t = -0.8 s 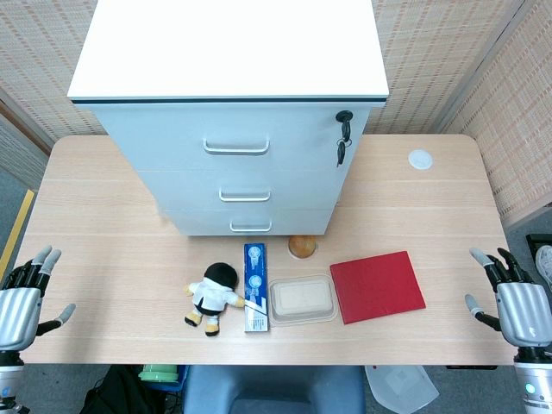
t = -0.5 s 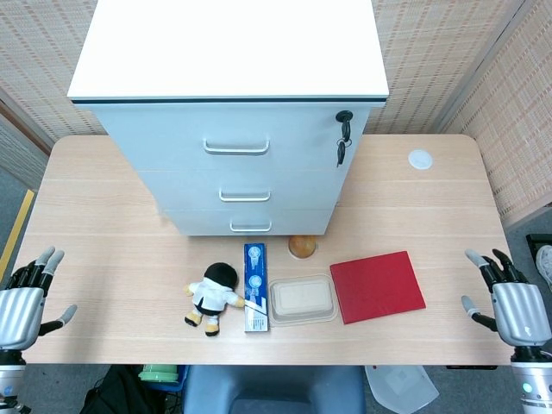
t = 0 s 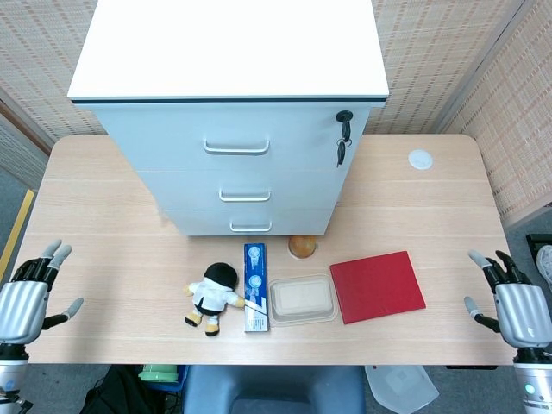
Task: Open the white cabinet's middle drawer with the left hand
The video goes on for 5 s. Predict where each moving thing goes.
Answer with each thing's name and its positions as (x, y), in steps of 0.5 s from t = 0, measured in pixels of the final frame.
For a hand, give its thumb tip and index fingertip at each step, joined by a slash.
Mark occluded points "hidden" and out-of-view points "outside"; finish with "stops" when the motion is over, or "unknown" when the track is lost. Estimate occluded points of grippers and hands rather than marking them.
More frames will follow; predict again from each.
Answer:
white cabinet drawer: (243, 190) (243, 190) (243, 190) (243, 190) (243, 190) (243, 190) (243, 192) (243, 197) (243, 204) (243, 209) (242, 215)
left hand: (82, 298)/(71, 247) (119, 278)/(126, 245) (163, 253)/(178, 226) (194, 235)/(212, 208) (212, 223)/(231, 195) (221, 216)/(239, 195) (224, 218)/(241, 198) (224, 227)/(241, 210) (224, 239)/(241, 222) (225, 251)/(241, 235) (224, 263)/(241, 245)

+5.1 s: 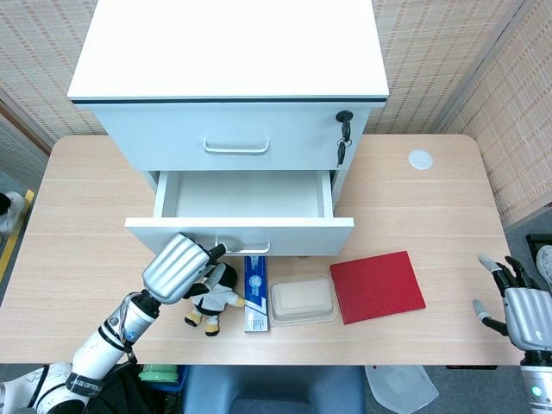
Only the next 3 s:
left hand: (223, 265)/(241, 248) (220, 273)/(239, 256) (217, 276)/(236, 260) (199, 270)/(217, 255) (127, 251)/(139, 242) (68, 243)/(76, 239) (45, 248)/(53, 248)

